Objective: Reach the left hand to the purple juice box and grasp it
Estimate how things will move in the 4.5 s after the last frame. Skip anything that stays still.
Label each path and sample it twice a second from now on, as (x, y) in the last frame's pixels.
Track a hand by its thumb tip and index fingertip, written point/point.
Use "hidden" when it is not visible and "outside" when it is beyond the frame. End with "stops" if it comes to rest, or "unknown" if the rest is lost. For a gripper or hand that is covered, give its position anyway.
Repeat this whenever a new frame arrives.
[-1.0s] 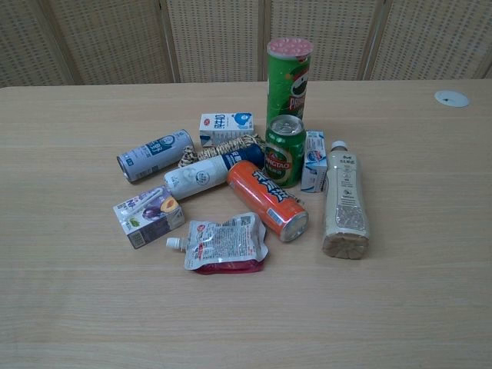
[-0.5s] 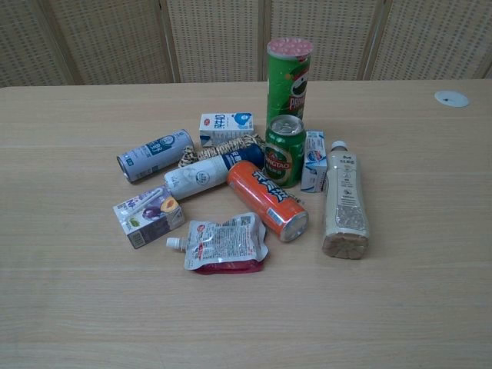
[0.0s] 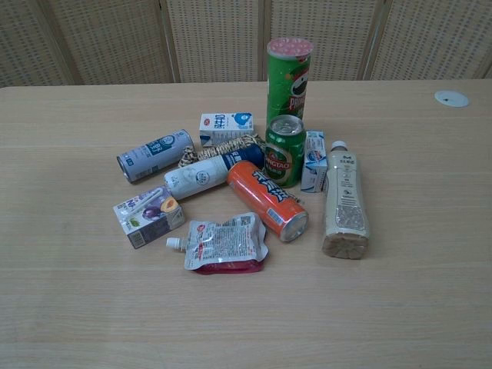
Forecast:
purple juice box: (148, 217) (148, 217) (148, 217) (148, 217) (148, 217) (148, 217) (147, 216) (140, 214) (145, 160) hidden
five-fingered robot hand: outside (69, 153)/(94, 74) (71, 162)/(124, 86) (60, 219)/(138, 157) (80, 244)/(161, 188) (108, 248)/(183, 195) (120, 250)/(193, 201) (119, 241)/(176, 201) (126, 192)/(185, 145) outside

